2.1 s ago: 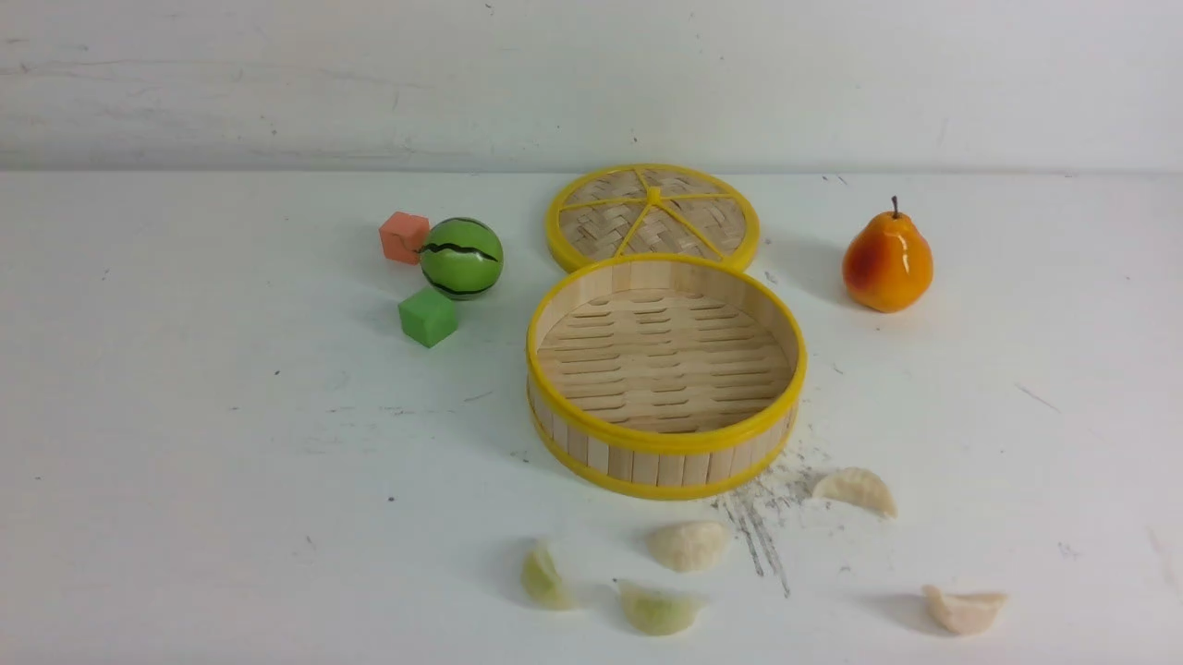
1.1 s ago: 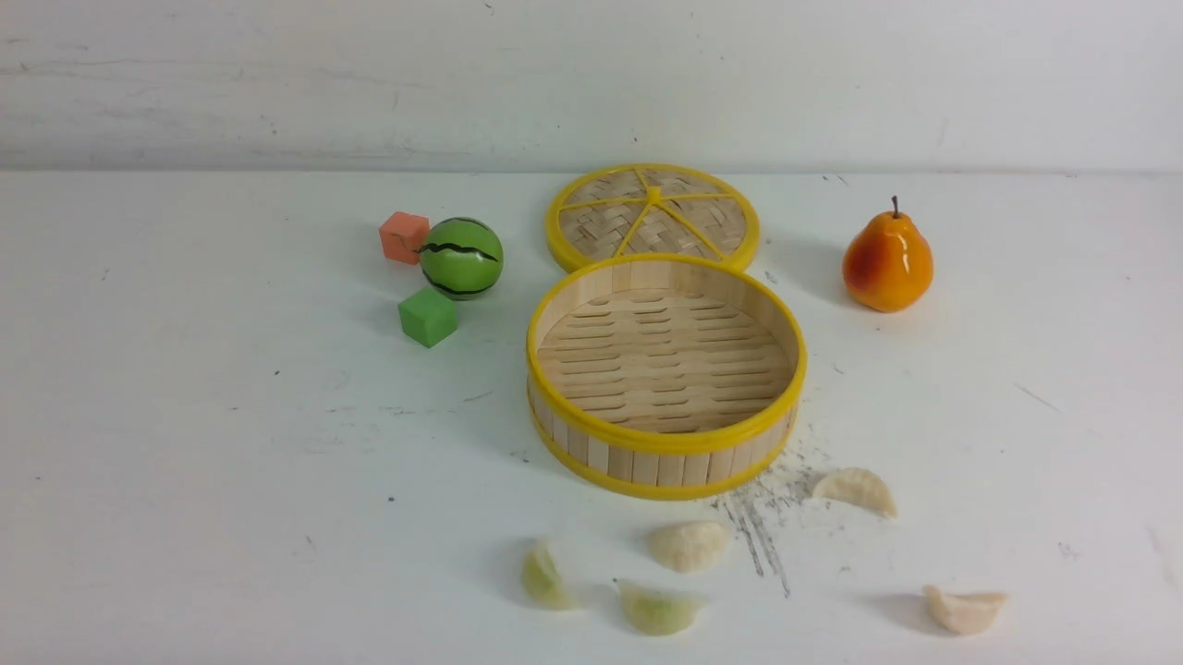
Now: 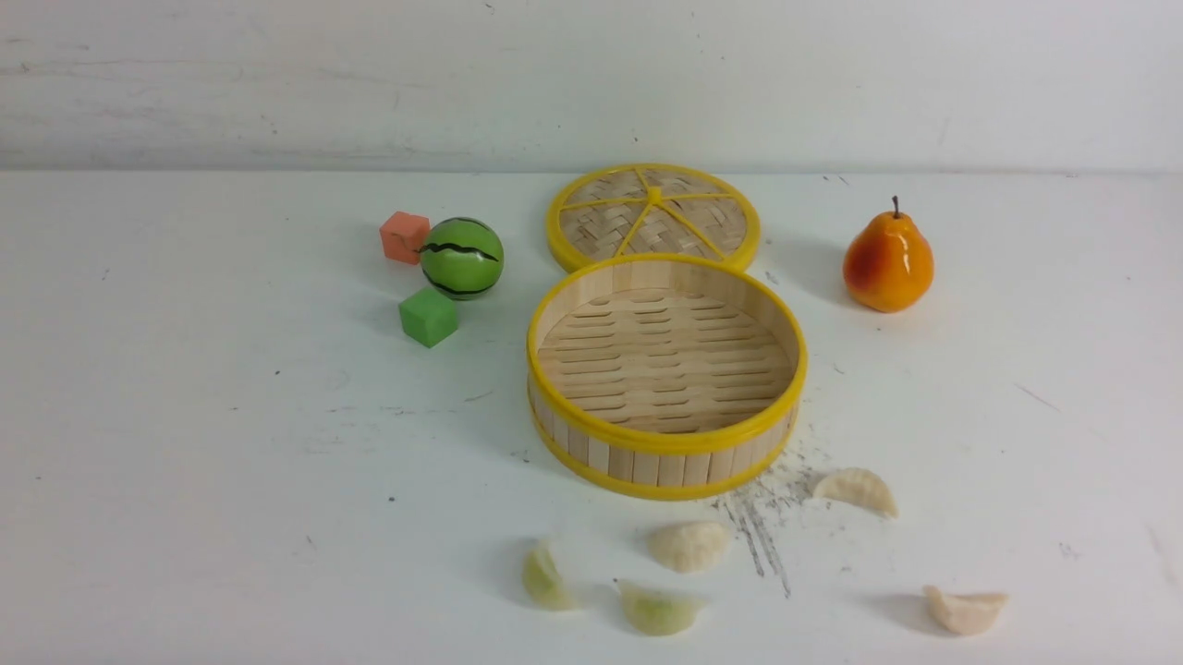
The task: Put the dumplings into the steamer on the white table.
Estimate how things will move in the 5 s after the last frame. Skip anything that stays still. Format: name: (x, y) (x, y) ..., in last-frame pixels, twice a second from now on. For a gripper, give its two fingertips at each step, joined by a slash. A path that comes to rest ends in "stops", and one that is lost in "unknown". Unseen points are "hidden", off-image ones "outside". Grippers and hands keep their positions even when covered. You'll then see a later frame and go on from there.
green dumpling: (545, 576) (545, 576) (545, 576) (545, 576) (545, 576) (545, 576) (538, 579) (556, 481) (616, 283) (666, 337) (669, 351)
robot's left gripper: outside outside outside/(94, 641) (64, 492)/(65, 492) (184, 566)/(184, 566) (428, 571)/(479, 587) (501, 570)/(586, 579) (530, 542)/(560, 548) (608, 295)/(637, 296) (656, 336)/(686, 336) (620, 257)/(697, 263)
robot's right gripper: outside outside outside outside (1021, 485)/(1021, 485) (1041, 485)/(1043, 483) (1059, 482)/(1061, 479) (1055, 478)/(1060, 473) (1040, 466)/(1046, 460) (1028, 464)/(1036, 456) (1025, 461)/(1035, 452)

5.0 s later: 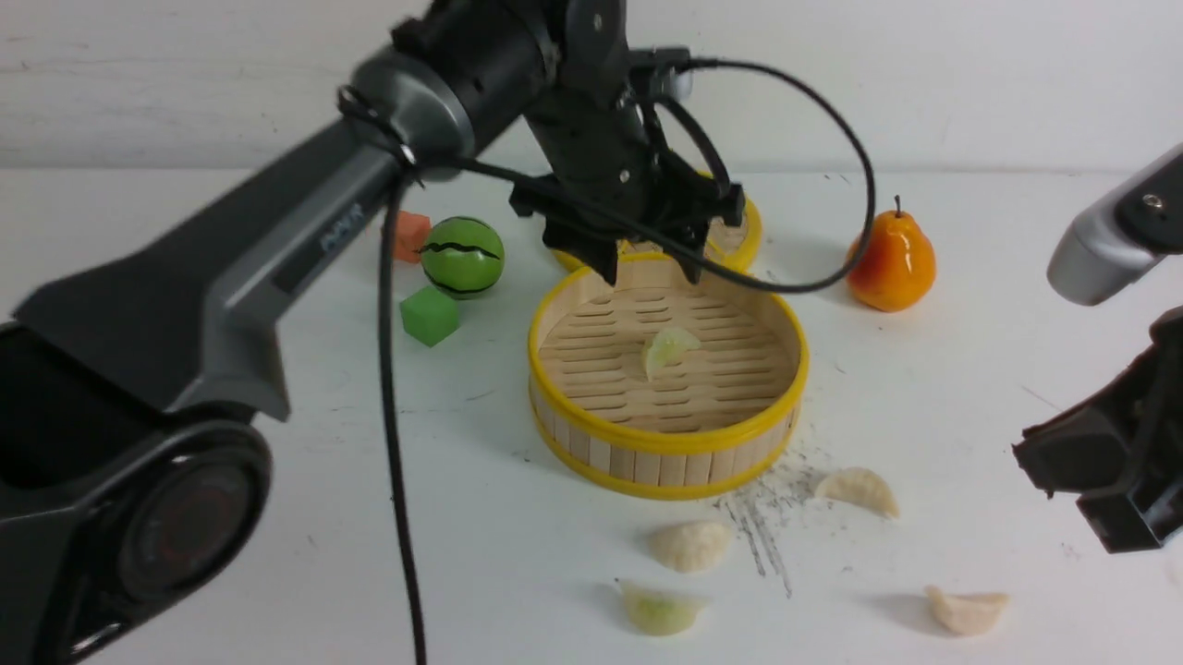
green dumpling: (660, 610) (660, 610) hidden (654, 615) hidden (612, 338) (615, 353) (616, 357) hidden hidden hidden
white dumpling: (689, 545) (689, 545) hidden hidden (689, 545) (689, 545) (689, 545) (689, 545) (689, 545) (681, 521) (638, 399)
robot's left gripper: (620, 275)/(696, 279) (586, 463)/(645, 516) (656, 583)/(682, 649) (662, 608)/(675, 638) (683, 325)/(714, 338) (612, 324)/(639, 327) (586, 312)/(657, 319) (751, 439)/(808, 494) (696, 499)/(738, 559) (698, 514)/(736, 571) (690, 508)/(718, 538)
robot's right gripper: (1026, 462)/(1035, 453) (1129, 442)/(1144, 431) outside outside outside outside outside outside outside outside outside

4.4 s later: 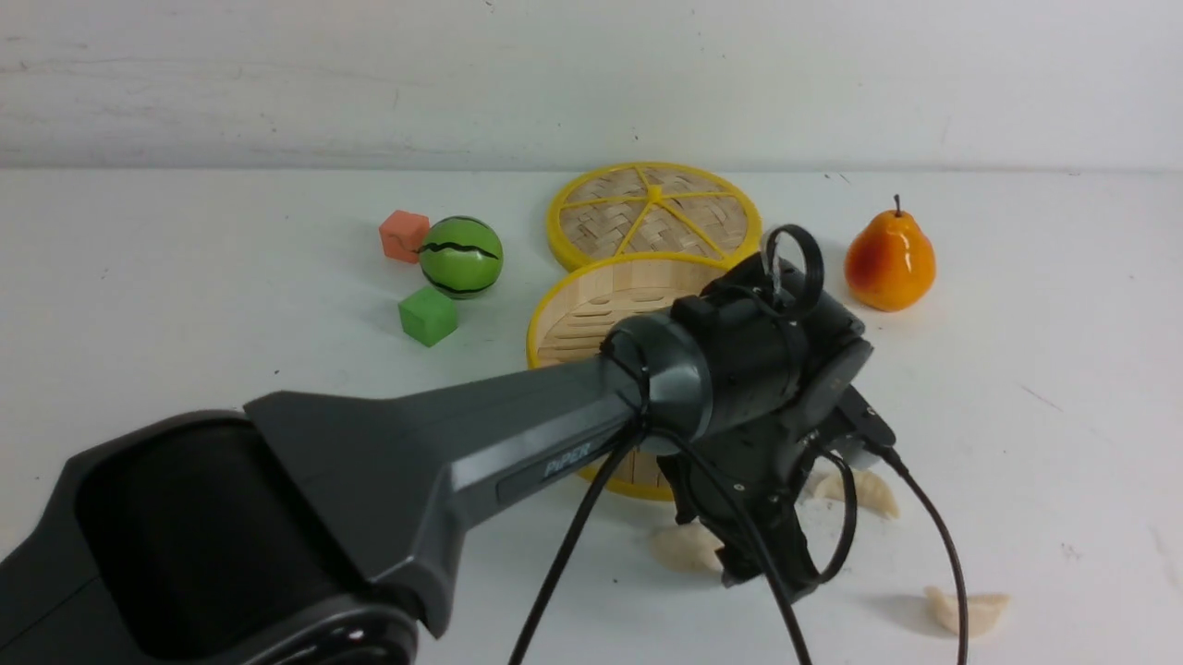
white dumpling: (689, 545) (647, 423) (604, 301) (574, 327) (567, 355) stops
white dumpling: (858, 490) (858, 490) (858, 490) (858, 490) (858, 490) (858, 490) (858, 490) (860, 491) (845, 476) (800, 433) (754, 389)
robot's left gripper: (702, 512)/(740, 570) (680, 526)/(706, 557) (631, 255)/(670, 266) (581, 314)/(609, 319) (558, 247)/(623, 256) (489, 15)/(489, 15) (237, 525)/(237, 525) outside outside outside outside
robot's right gripper: outside outside outside outside (1178, 420)/outside (1034, 363)/(1034, 363) (905, 397)/(907, 395) (855, 504)/(870, 446) (845, 503)/(853, 483) (731, 287)/(751, 270) (723, 367)/(752, 354)

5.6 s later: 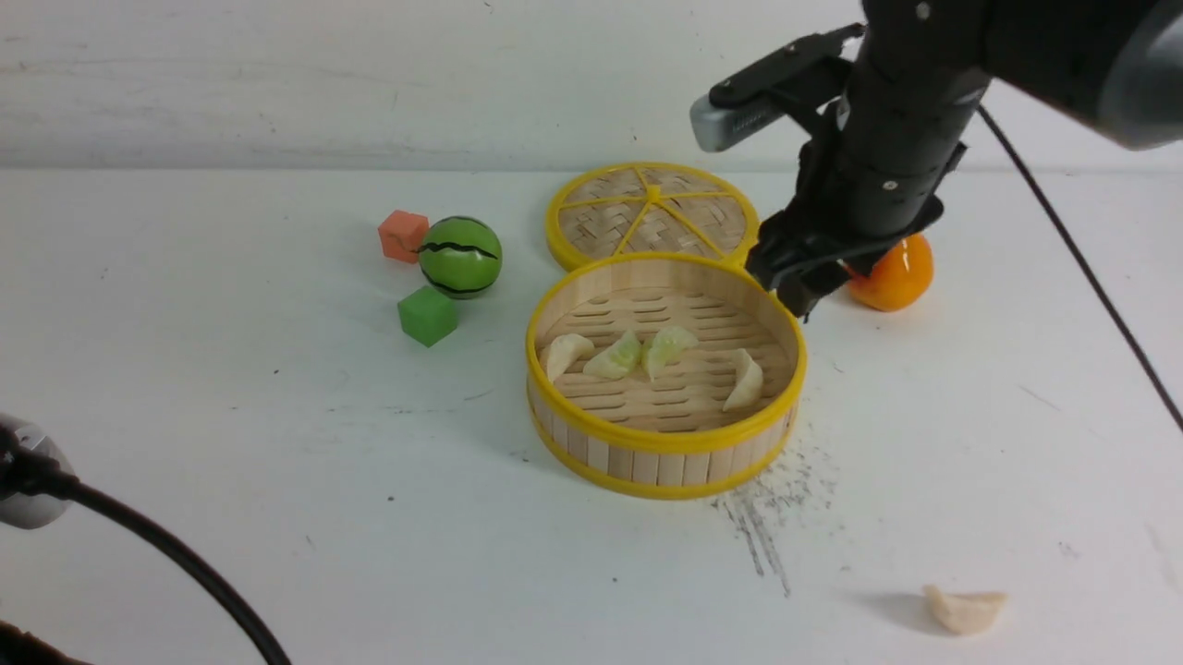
white dumpling: (965, 610) hidden hidden (920, 540) (804, 447) (671, 419) (648, 414) stops
robot's right gripper: (793, 303)/(850, 264) (935, 583)/(981, 525) (913, 625)/(950, 564) (952, 597)/(969, 578) (734, 371)/(757, 360) (630, 402)/(660, 393) (666, 244)/(705, 232) (923, 167)/(923, 167) (1176, 164)/(1177, 164) outside outside

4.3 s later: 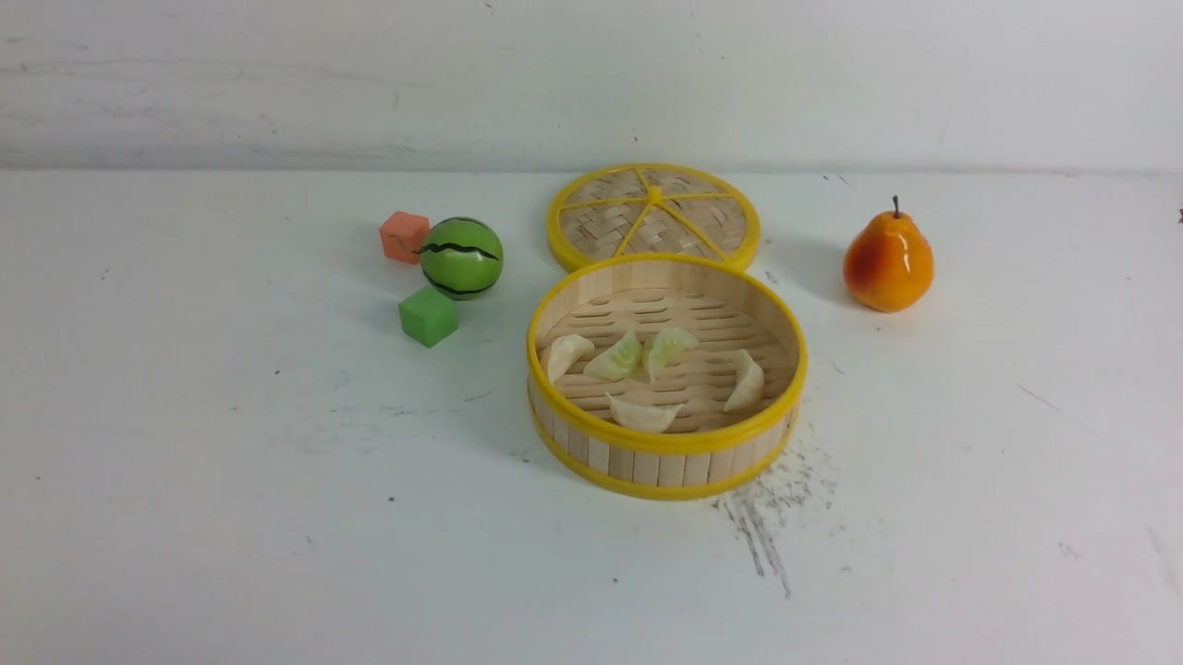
robot's left gripper: outside outside outside outside outside outside (25, 596)/(25, 596) outside outside stops

